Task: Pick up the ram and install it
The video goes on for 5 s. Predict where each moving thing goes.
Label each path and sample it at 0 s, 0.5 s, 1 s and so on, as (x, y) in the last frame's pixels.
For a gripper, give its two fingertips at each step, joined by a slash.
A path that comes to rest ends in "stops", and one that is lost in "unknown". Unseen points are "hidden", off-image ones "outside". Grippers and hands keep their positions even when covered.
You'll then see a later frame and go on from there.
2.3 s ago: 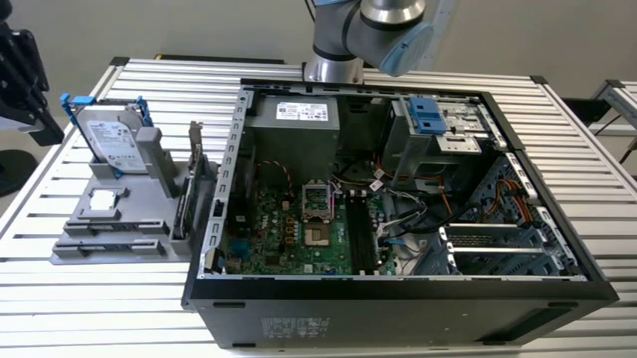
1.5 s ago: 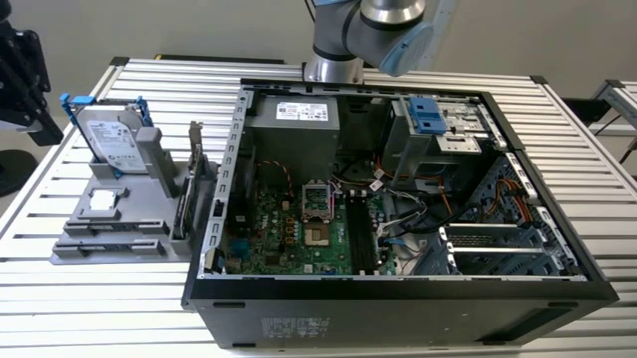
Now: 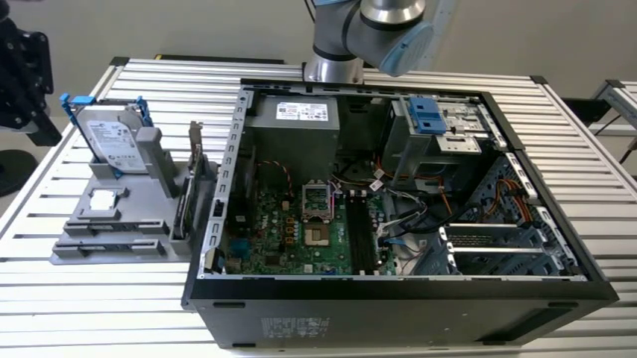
gripper: (49, 143)/(49, 143) (48, 143)/(48, 143) (48, 143)/(48, 143) (48, 143)/(48, 143) (48, 143)/(48, 143) (17, 164)/(61, 108) (17, 164)/(61, 108) (18, 164)/(61, 108) (19, 166)/(63, 110) stops

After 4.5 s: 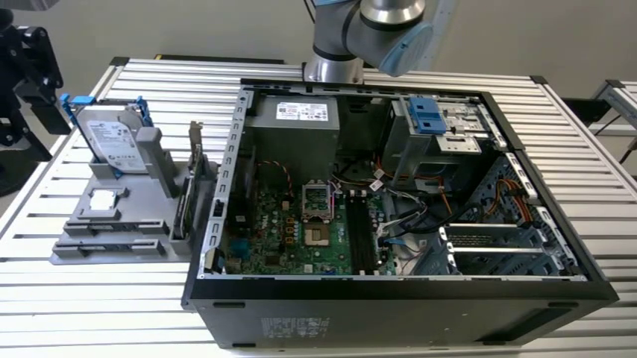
gripper: (21, 168)/(64, 112) (21, 169)/(64, 113) (22, 169)/(64, 113) (25, 172)/(66, 117) (29, 176)/(69, 121) (34, 182)/(73, 127) (38, 186)/(76, 131) (42, 190)/(79, 135) (45, 194)/(81, 139) (49, 197)/(84, 143) (51, 200)/(86, 146)

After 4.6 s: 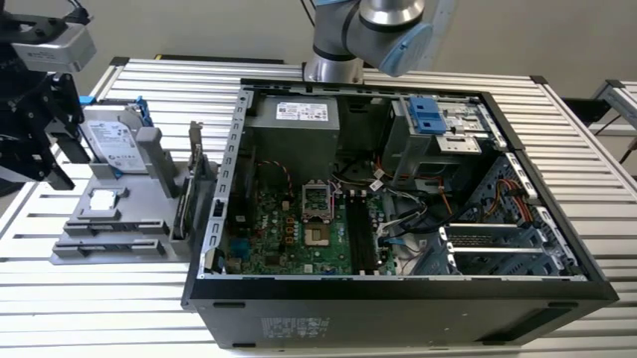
gripper: (49, 198)/(84, 143) (52, 201)/(86, 146) (56, 205)/(89, 150) (59, 208)/(91, 154) (60, 210)/(92, 156) (61, 211)/(93, 157) (63, 213)/(94, 159) (65, 215)/(96, 161) (66, 217)/(97, 163) stops

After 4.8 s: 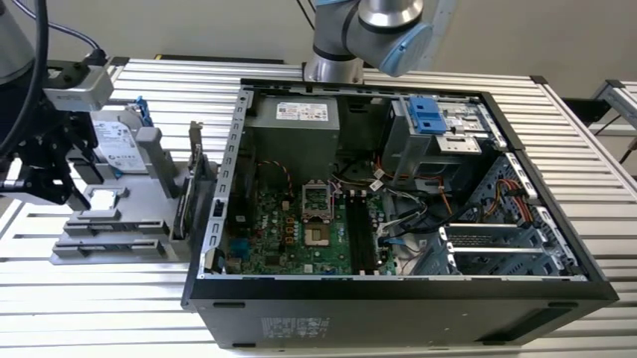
gripper: (69, 219)/(98, 165) (70, 220)/(98, 167) (71, 223)/(98, 169) (72, 226)/(99, 172) (74, 228)/(101, 174) (75, 229)/(102, 175) (76, 231)/(103, 177) (78, 233)/(104, 180) (79, 236)/(105, 183) (77, 243)/(103, 189) (76, 248)/(102, 192)

